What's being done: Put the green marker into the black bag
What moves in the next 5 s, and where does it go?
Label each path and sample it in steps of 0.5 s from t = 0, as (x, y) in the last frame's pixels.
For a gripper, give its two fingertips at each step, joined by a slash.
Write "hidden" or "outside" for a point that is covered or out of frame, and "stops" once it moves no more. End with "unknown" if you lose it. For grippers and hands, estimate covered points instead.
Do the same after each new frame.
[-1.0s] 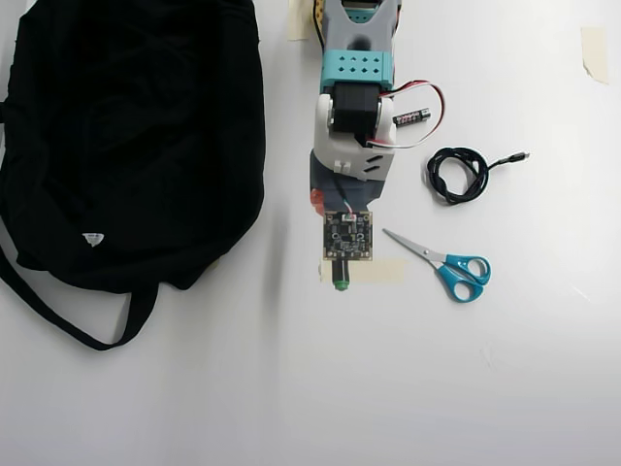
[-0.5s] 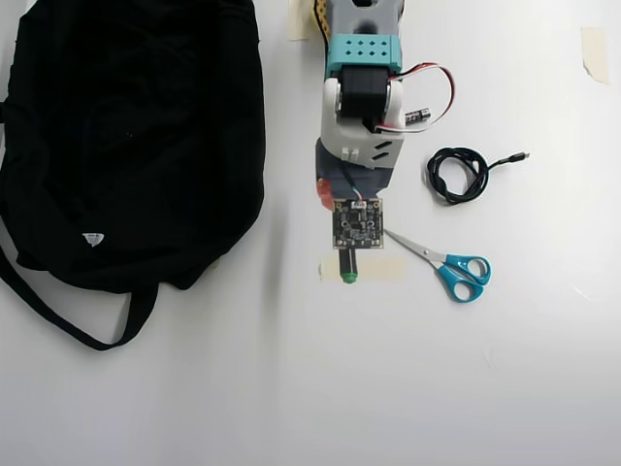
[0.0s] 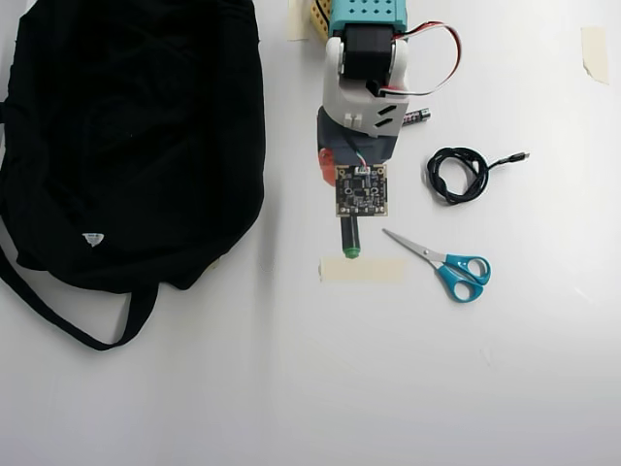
green marker: (347, 216) (340, 198) (293, 183) (225, 152) (154, 72) (120, 31) (143, 75) (163, 107) stops
gripper: (352, 196)/(347, 200) (349, 182)/(343, 186) (306, 173)/(300, 176) (242, 151)/(235, 152) (159, 79)/(152, 76) (121, 41)/(114, 36) (121, 42)/(90, 23) (132, 65)/(92, 44) (278, 131)/(278, 131) (340, 125)/(339, 125) (359, 122)/(359, 122)

